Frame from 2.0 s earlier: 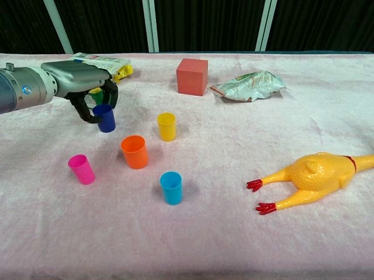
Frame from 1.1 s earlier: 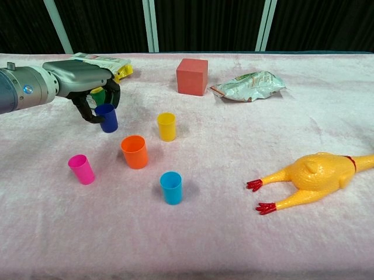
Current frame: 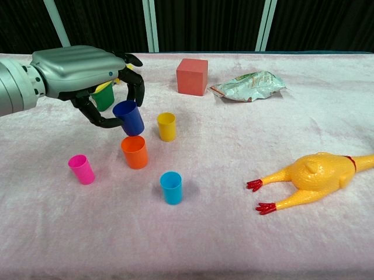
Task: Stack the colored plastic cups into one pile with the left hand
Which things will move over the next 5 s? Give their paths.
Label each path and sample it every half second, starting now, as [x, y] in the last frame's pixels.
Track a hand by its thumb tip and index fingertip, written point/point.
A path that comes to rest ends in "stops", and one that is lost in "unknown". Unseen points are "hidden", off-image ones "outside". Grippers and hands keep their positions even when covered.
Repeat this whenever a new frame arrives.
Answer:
dark blue plastic cup: [129, 118] [132, 132] [135, 144] [136, 150] stops
yellow plastic cup: [167, 127] [167, 127] [167, 127] [167, 127] [167, 127] [167, 127] [170, 123] [151, 99] [126, 116] [137, 132] [137, 149]
silver and black robot hand: [122, 122]/[138, 105] [124, 136]/[143, 119] [127, 140]/[152, 117] [133, 125]/[171, 78] [151, 128]/[181, 92] [156, 132]/[179, 110] [162, 124]/[176, 111] [141, 100]/[157, 86] [115, 117]/[133, 104] [127, 136]/[144, 121] [115, 159]/[168, 106]

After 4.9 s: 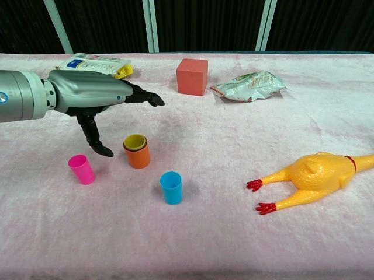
light blue plastic cup: [171, 188] [171, 188] [171, 188] [172, 183] [173, 157] [144, 119] [131, 122] [132, 139] [137, 148] stops
silver and black robot hand: [112, 156]/[163, 104] [127, 170]/[186, 114] [138, 204]/[192, 164] [158, 189]/[186, 171] [162, 160]/[182, 145] [133, 120]/[151, 106] [121, 123]/[136, 110] [117, 137]/[139, 118] [110, 141]/[150, 101] [45, 164]/[92, 120] [62, 169]/[93, 144]

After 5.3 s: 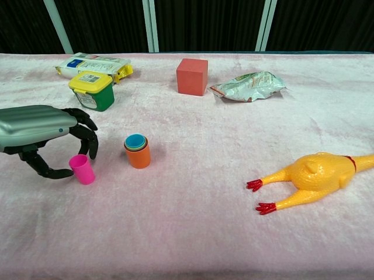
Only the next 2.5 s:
pink plastic cup: [82, 169] [88, 154] [109, 114] [132, 125] [135, 138] [137, 147]
silver and black robot hand: [72, 173]/[93, 158] [79, 157]/[96, 146] [99, 117]/[117, 106] [124, 128]/[140, 116] [117, 138]/[147, 107] [104, 142]/[154, 83]

